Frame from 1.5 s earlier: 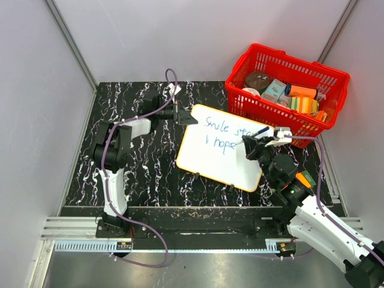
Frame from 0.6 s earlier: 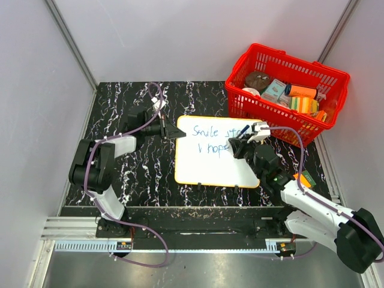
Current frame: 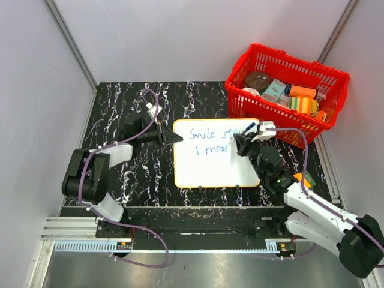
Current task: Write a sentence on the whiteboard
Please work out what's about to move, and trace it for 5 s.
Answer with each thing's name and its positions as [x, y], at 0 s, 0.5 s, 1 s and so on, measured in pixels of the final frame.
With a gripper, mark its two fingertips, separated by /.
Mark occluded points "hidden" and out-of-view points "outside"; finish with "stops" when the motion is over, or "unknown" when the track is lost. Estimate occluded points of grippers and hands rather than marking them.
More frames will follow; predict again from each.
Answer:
robot's right gripper: [237, 134]/[237, 134] [236, 135]/[236, 135] [236, 135]/[236, 135] [234, 135]/[234, 135] [234, 139]/[234, 139] [232, 146]/[233, 145] [231, 137]/[232, 137] [230, 138]/[231, 138] [235, 137]/[235, 137] stops

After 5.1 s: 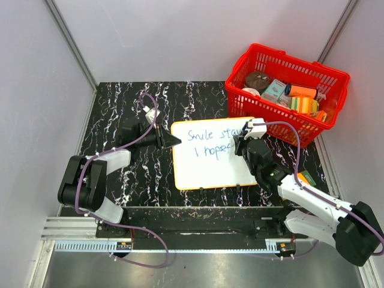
blue and white marker: [241, 134] [242, 136] [244, 137] [244, 139] [240, 141] [240, 142] [240, 142] [239, 143] [239, 142] [241, 143] [242, 143]
robot's right gripper: [237, 136]/[237, 136] [237, 139]/[238, 139] [238, 141]/[238, 141] [243, 135]/[243, 135] [234, 140]/[235, 139] [236, 138]/[237, 138] [237, 139]/[238, 139] [236, 140]/[236, 140] [236, 140]/[237, 140] [238, 143]/[238, 143] [241, 143]/[241, 143]

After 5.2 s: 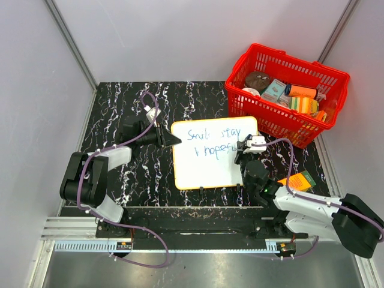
blue and white marker: [242, 142] [243, 141] [244, 140] [246, 141] [248, 141] [249, 135] [247, 134] [249, 137] [251, 141] [252, 142] [258, 139]
robot's right gripper: [241, 141]/[241, 141] [242, 138]/[242, 138] [241, 140]/[242, 140] [242, 142]/[243, 142] [246, 141]/[246, 141] [248, 132]/[249, 132] [245, 132]/[246, 132] [247, 136]/[247, 136] [247, 142]/[248, 142] [249, 144]/[250, 144] [252, 140]/[252, 140]

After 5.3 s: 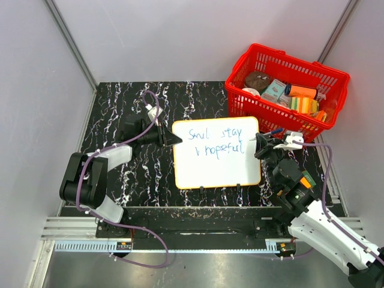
blue and white marker: [266, 134] [266, 136] [255, 137] [202, 137] [161, 147] [153, 157] [145, 166] stops
robot's left gripper: [180, 139]/[181, 139] [168, 136]/[179, 140] [158, 128]/[172, 132] [137, 111]/[155, 111] [127, 111]/[147, 110] [127, 112]/[146, 112] [129, 115]/[147, 116] [138, 126]/[155, 124] [136, 126]/[154, 124] [133, 125]/[151, 123] [129, 124]/[148, 122]
robot's right gripper: [259, 134]/[260, 134] [259, 135]/[260, 135] [249, 138]/[249, 138] [199, 141]/[199, 141] [157, 155]/[158, 155] [152, 155]/[166, 151] [191, 130]/[210, 125] [247, 130]/[270, 131] [252, 136]/[276, 138] [254, 137]/[278, 139] [253, 133]/[276, 136]

